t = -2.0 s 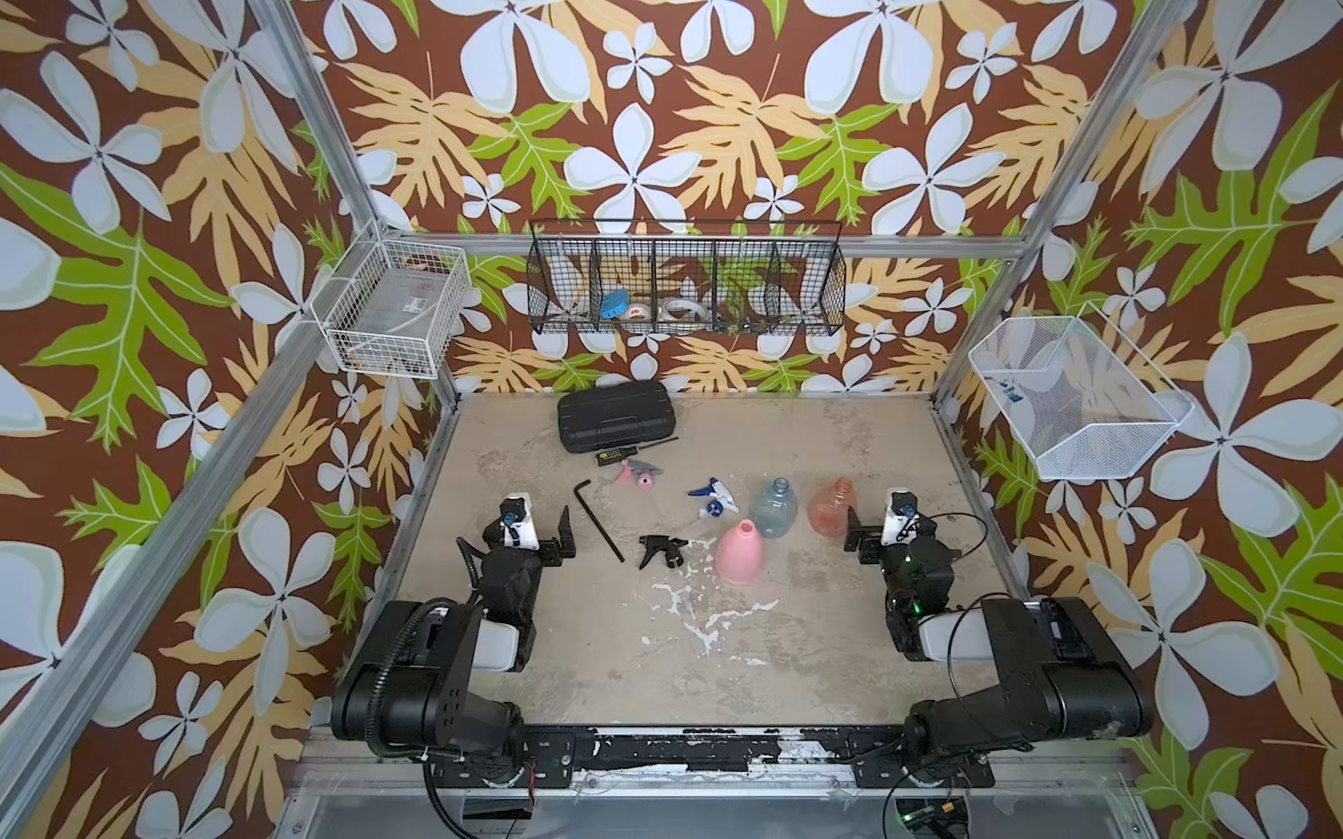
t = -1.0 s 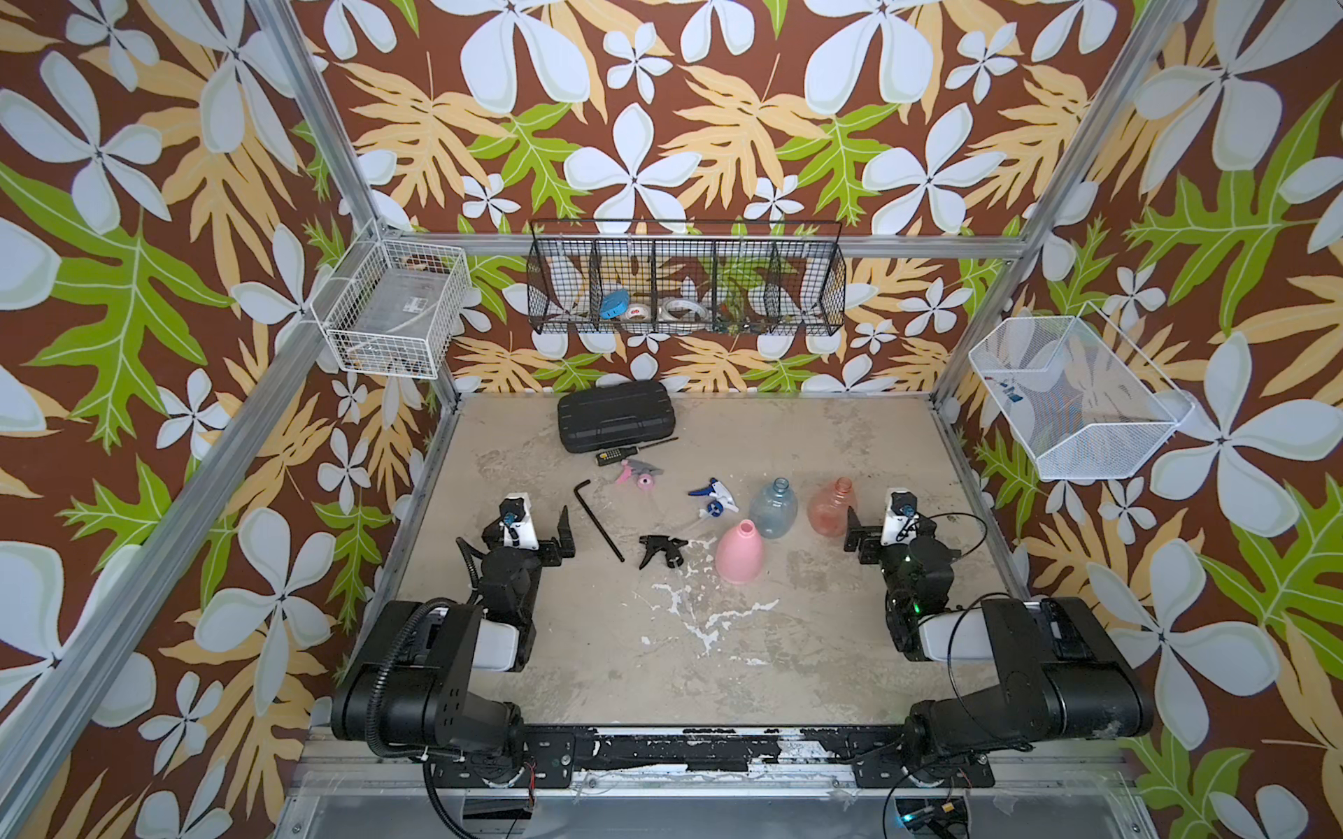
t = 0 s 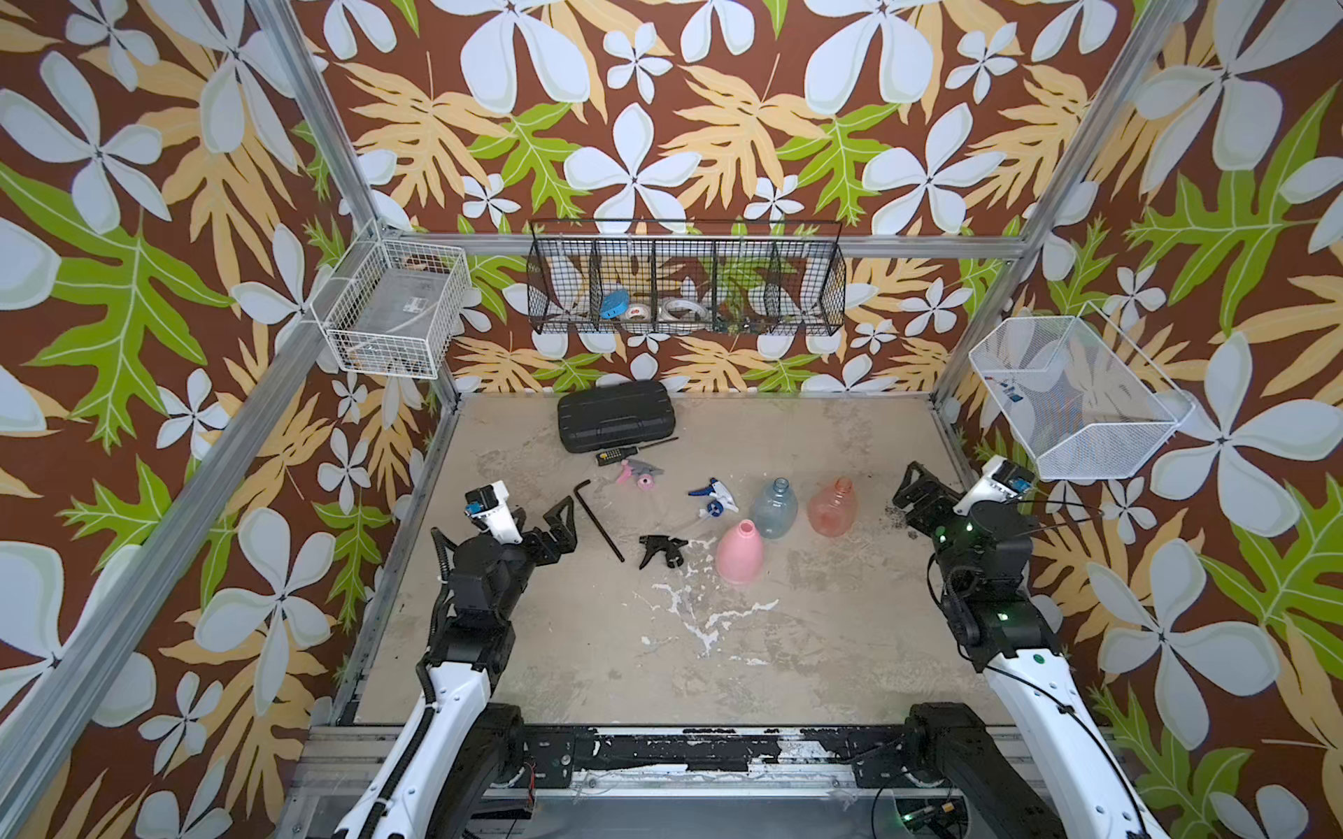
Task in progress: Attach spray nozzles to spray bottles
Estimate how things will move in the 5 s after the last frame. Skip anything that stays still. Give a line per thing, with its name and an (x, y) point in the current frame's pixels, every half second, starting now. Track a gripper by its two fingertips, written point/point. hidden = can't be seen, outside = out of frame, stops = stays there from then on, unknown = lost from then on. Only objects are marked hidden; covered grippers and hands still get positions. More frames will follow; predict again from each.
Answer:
opaque pink spray bottle: (739, 552) (739, 552) (739, 552) (739, 552) (739, 552) (739, 552) (739, 552) (737, 549) (766, 536) (775, 534) (744, 541)
robot's left gripper: (525, 510)/(571, 500) (547, 539)/(584, 522) (574, 546)/(618, 538) (564, 556)/(607, 546) (551, 558)/(594, 544) (553, 557)/(596, 542) (557, 559)/(599, 548) (547, 559)/(589, 543) (595, 551)/(632, 555) (659, 534)/(694, 566) (688, 524)/(724, 575)
robot's right gripper: (913, 464)/(959, 493) (789, 486)/(827, 481) (782, 484)/(826, 481) (754, 508)/(785, 501) (732, 515)/(762, 507) (727, 521)/(750, 515) (731, 519)/(747, 516) (731, 516)/(745, 513) (757, 497)/(771, 493) (779, 486)/(793, 480) (742, 494)/(754, 486)

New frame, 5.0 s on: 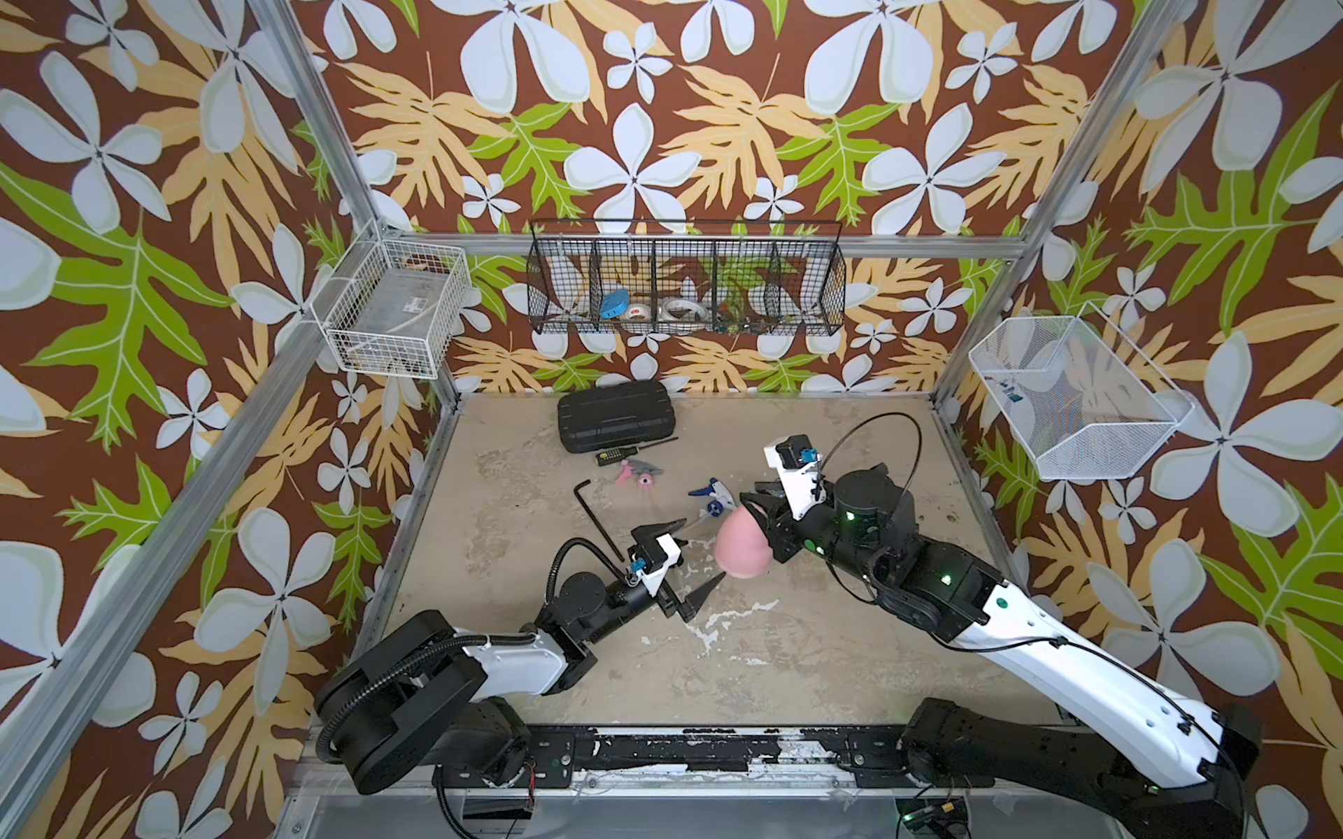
opaque pink spray bottle: (745, 541) (735, 540) (723, 546) (712, 551) (703, 556) (658, 556) (573, 530) (553, 534) (567, 533) stops
robot's left gripper: (687, 523)/(723, 574) (705, 534)/(735, 587) (706, 536)/(735, 588) (704, 539)/(732, 585) (694, 545)/(721, 588) (646, 551)/(681, 586) (566, 531)/(611, 541) stops
robot's right gripper: (743, 494)/(756, 486) (731, 496)/(743, 487) (717, 504)/(728, 494) (705, 507)/(716, 497) (692, 514)/(704, 503) (700, 480)/(722, 465) (664, 483)/(681, 477) (630, 472)/(649, 465) (631, 484)/(649, 478) (628, 481)/(645, 476) (640, 479)/(653, 475)

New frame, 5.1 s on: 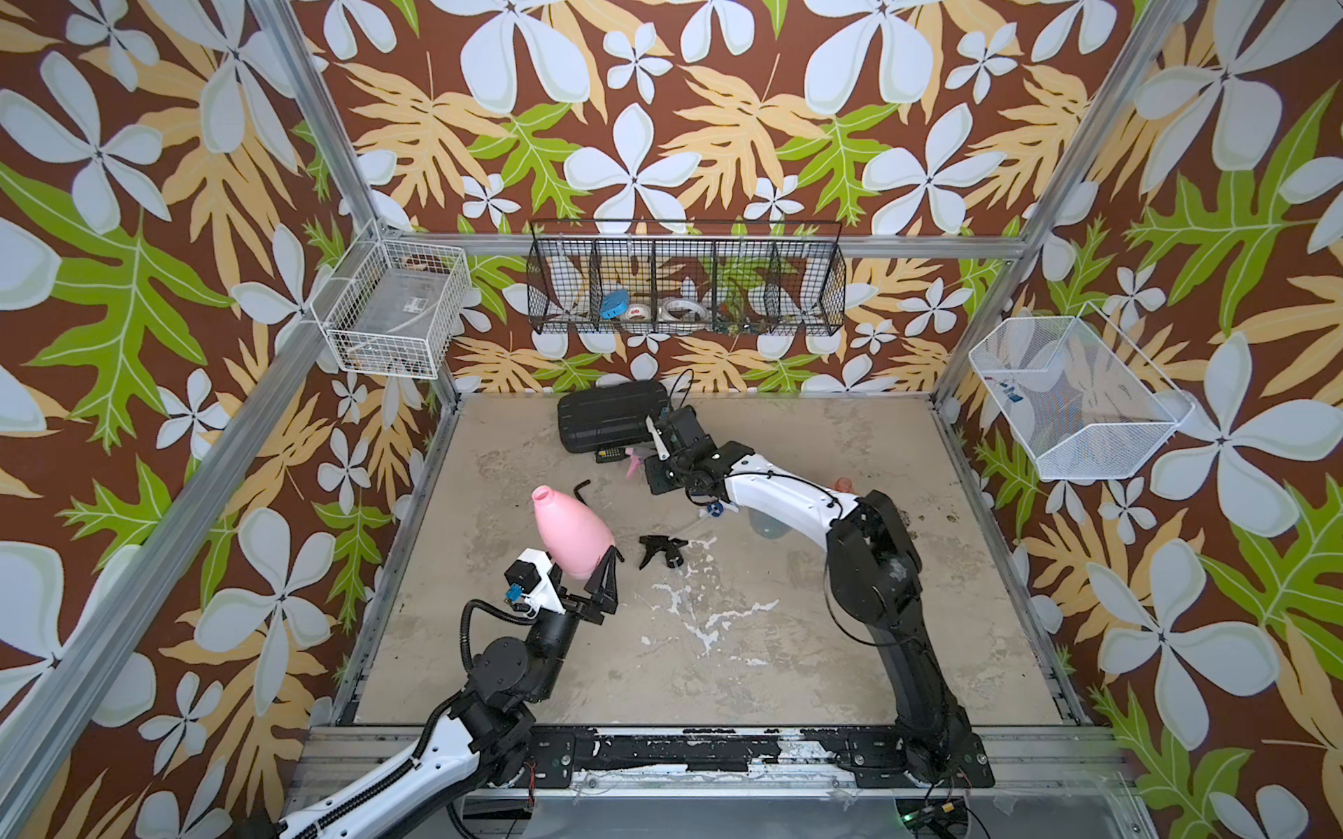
opaque pink spray bottle: (573, 533) (633, 530) (670, 529) (693, 529) (712, 527) (717, 519) (722, 514) (723, 515) (721, 526) stops
grey spray nozzle with pink trigger: (646, 457) (715, 406) (734, 383) (720, 379) (708, 383) (707, 417) (714, 435) (709, 456) (713, 474) stops
robot's left gripper: (570, 539)/(614, 549) (616, 545)/(657, 565) (681, 518)/(716, 555) (699, 522)/(730, 563) (702, 523)/(732, 564) (709, 514)/(739, 555) (715, 505)/(745, 546) (713, 504)/(744, 546) (709, 522)/(737, 566) stops
robot's right gripper: (647, 471)/(661, 467) (715, 401)/(731, 396) (744, 397)/(756, 388) (705, 386)/(714, 375) (692, 390)/(702, 380) (696, 427)/(707, 415) (708, 444)/(720, 431) (728, 464)/(751, 442) (744, 439)/(785, 395) (707, 473)/(725, 430) (712, 468)/(720, 449)

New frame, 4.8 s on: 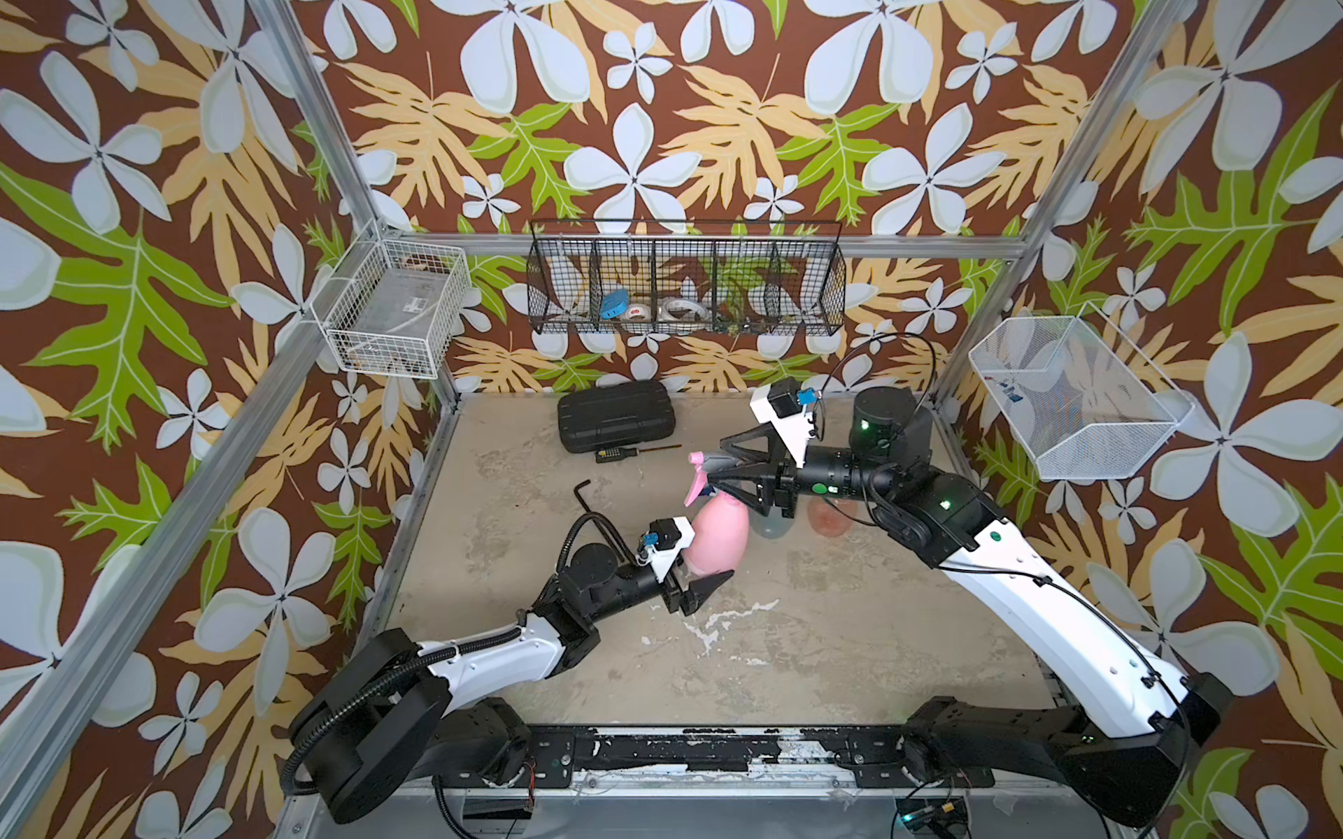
opaque pink spray bottle: (718, 533) (714, 528) (711, 524) (720, 533) (718, 533) (715, 526) (713, 518) (711, 510) (709, 502) stops
grey spray nozzle with pink trigger: (713, 472) (708, 470) (701, 466) (718, 466) (716, 466) (714, 457) (712, 448) (712, 438) (714, 428) stops
robot's left gripper: (707, 528)/(732, 572) (705, 526)/(730, 570) (701, 521)/(727, 563) (710, 531)/(732, 575) (708, 531)/(730, 575) (705, 528)/(728, 572) (703, 524)/(728, 565) (689, 508)/(720, 545) (684, 501)/(720, 534) (692, 498)/(728, 531) (697, 506)/(729, 542)
robot's right gripper: (708, 477)/(720, 446) (716, 463)/(721, 451) (729, 470)/(734, 461) (704, 458)/(728, 415) (705, 472)/(717, 445) (713, 471)/(717, 460) (714, 464)/(719, 454) (706, 447)/(714, 438) (708, 434)/(718, 430) (708, 430)/(719, 426) (704, 446)/(720, 436)

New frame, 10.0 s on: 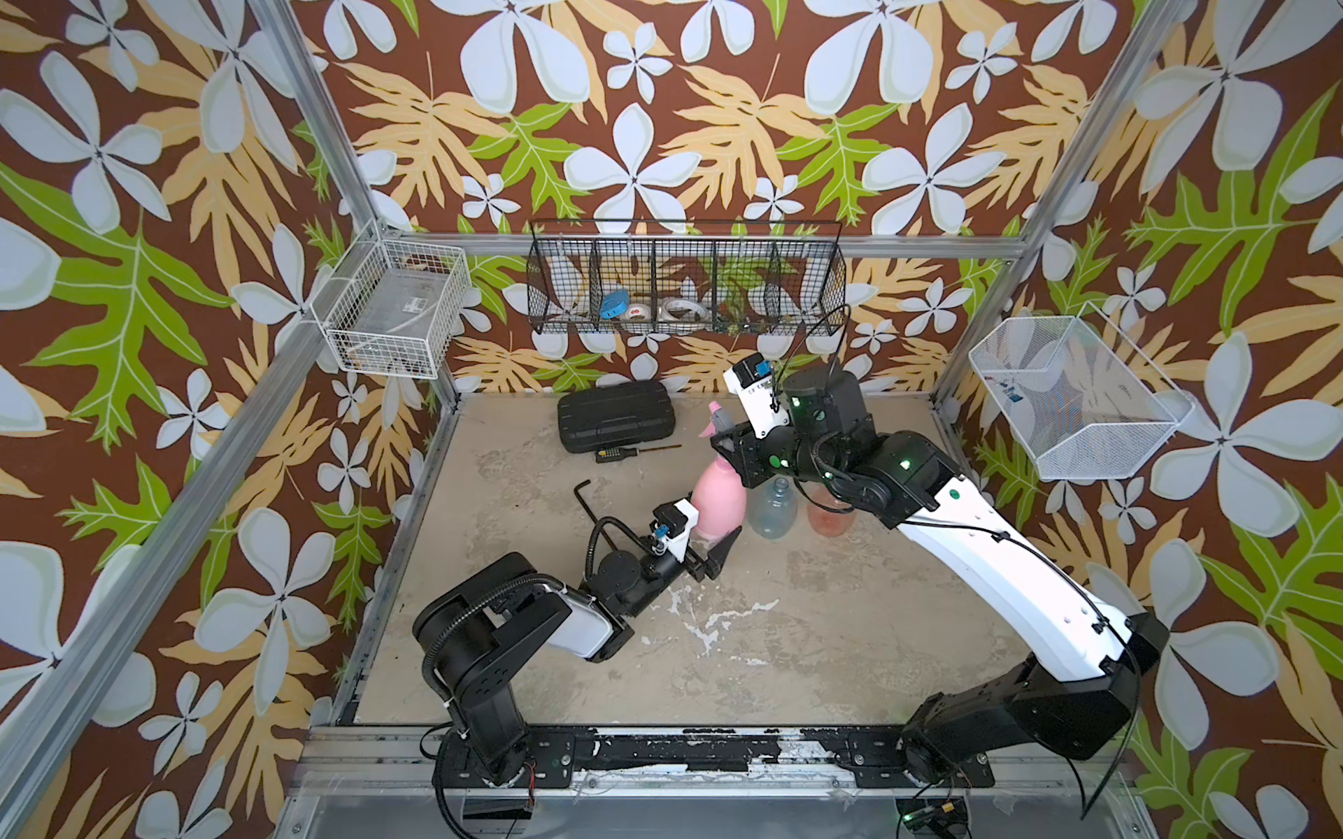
grey spray nozzle with pink trigger: (720, 426) (724, 428) (724, 428) (725, 428) (728, 431) (743, 454) (732, 468) (711, 448) (713, 443) (709, 439) (697, 443)
robot's right gripper: (712, 442)/(723, 437) (714, 446)/(728, 438) (723, 455)/(751, 436) (708, 476)/(733, 455) (677, 472)/(701, 453) (740, 428)/(770, 409) (713, 487)/(735, 463) (695, 471)/(720, 448) (721, 452)/(747, 430) (704, 480)/(726, 455) (685, 473)/(710, 451)

